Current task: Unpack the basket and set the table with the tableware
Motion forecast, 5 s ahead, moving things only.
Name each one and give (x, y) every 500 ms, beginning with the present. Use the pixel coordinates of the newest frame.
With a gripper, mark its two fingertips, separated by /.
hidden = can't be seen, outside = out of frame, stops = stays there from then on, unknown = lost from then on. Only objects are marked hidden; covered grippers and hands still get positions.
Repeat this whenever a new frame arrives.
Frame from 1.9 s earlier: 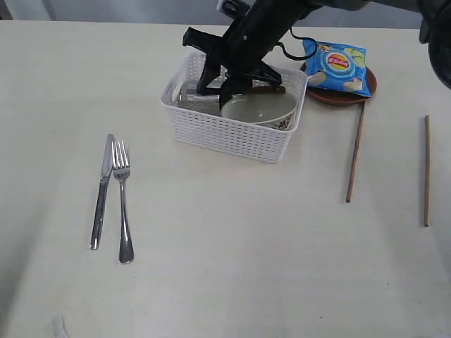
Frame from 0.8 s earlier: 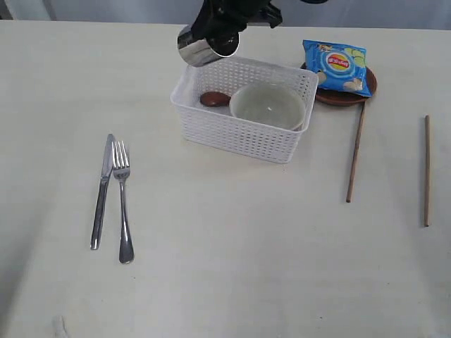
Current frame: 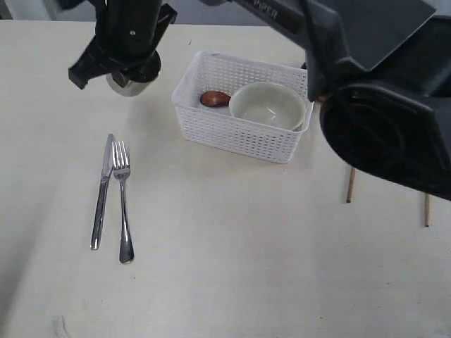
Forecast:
steel cup: (133, 73) (129, 61) (121, 54) (104, 67) (115, 80) (132, 105) (135, 111) (136, 110) (135, 109) (129, 103) (122, 102)
robot's right gripper: (119, 83)/(122, 81) (117, 71)/(119, 69) (106, 64)/(109, 62) (88, 74)/(91, 73) (100, 88)/(103, 86) (122, 113)/(124, 111) (122, 119)/(125, 117) (117, 123)/(130, 113) (117, 115)/(131, 102) (107, 108)/(121, 95) (99, 91)/(114, 77)

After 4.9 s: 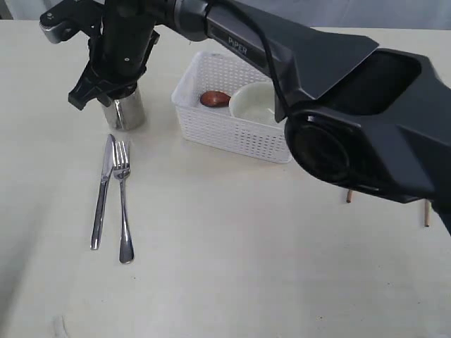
robot's right gripper: (100, 102)/(115, 89) (115, 73)/(122, 67) (152, 198)/(152, 198) (111, 239)/(111, 239) (144, 238)/(144, 238) (141, 246)/(141, 246) (136, 251)/(136, 251) (146, 242)/(146, 242) (141, 249)/(141, 249) (132, 253)/(132, 253) (136, 228)/(136, 228)

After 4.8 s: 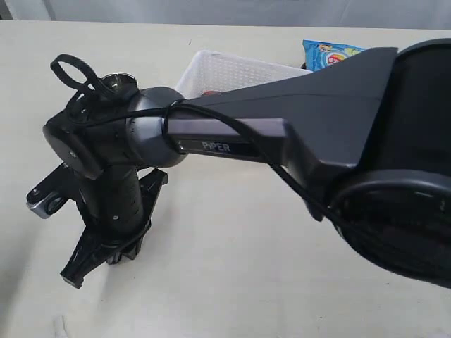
robot's right gripper: (130, 255)/(130, 255) (157, 126)/(157, 126) (271, 46)/(271, 46) (241, 87)/(245, 87) (210, 86)/(232, 81) (215, 107)/(235, 102) (214, 107)/(234, 102) (207, 105)/(227, 100) (216, 114)/(247, 107) (229, 117)/(251, 113) (239, 104)/(243, 104)

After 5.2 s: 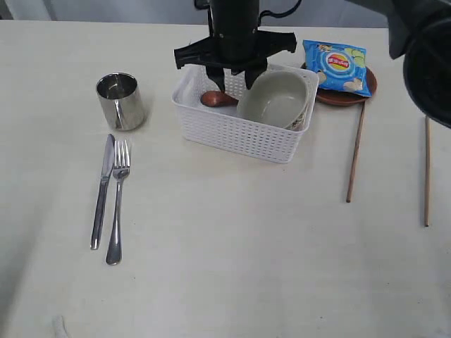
white ceramic bowl: (273, 103) (273, 103) (273, 103) (273, 103) (275, 103) (270, 72) (248, 92) (225, 138) (203, 189) (197, 196) (196, 195)
robot's right gripper: (221, 90)/(249, 86) (233, 58)/(266, 49) (276, 39)/(311, 33) (292, 77)/(326, 70) (280, 100)/(310, 93) (298, 62)/(301, 61) (280, 58)/(283, 57) (241, 167)/(243, 166) (226, 184)/(229, 183) (223, 185)/(233, 183) (228, 75)/(255, 75)

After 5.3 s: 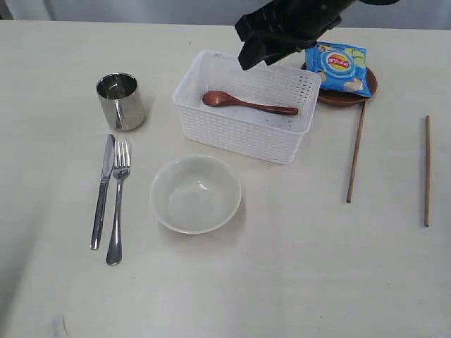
white plastic basket: (246, 107) (246, 107) (249, 105) (253, 101) (255, 92) (255, 92) (255, 91) (254, 90) stops
brown wooden spoon: (249, 104) (249, 104) (250, 102) (252, 98) (256, 91) (256, 91) (256, 90) (255, 89) stops
robot's right gripper: (239, 64)/(262, 60) (222, 94)/(241, 89) (233, 112)/(252, 106) (232, 100)/(251, 93) (249, 92)/(267, 85) (237, 88)/(256, 82) (237, 107)/(255, 100) (236, 99)/(251, 90) (240, 90)/(255, 79) (240, 96)/(255, 85) (237, 101)/(251, 90)

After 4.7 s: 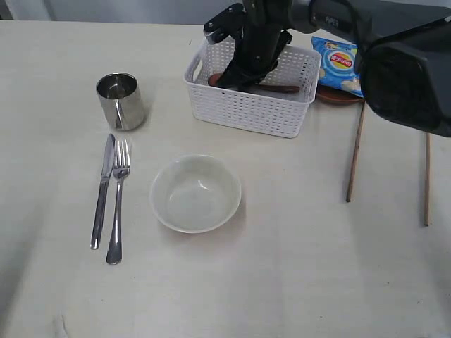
brown wooden spoon: (254, 85) (253, 88) (252, 91) (251, 93) stops
robot's right gripper: (240, 97)/(254, 86) (239, 105)/(252, 93) (244, 107)/(248, 103) (243, 97)/(243, 97) (233, 84)/(234, 84) (226, 106)/(244, 101) (230, 115)/(248, 111) (247, 113)/(247, 113) (245, 103)/(250, 101) (216, 91)/(234, 86) (224, 110)/(246, 100)

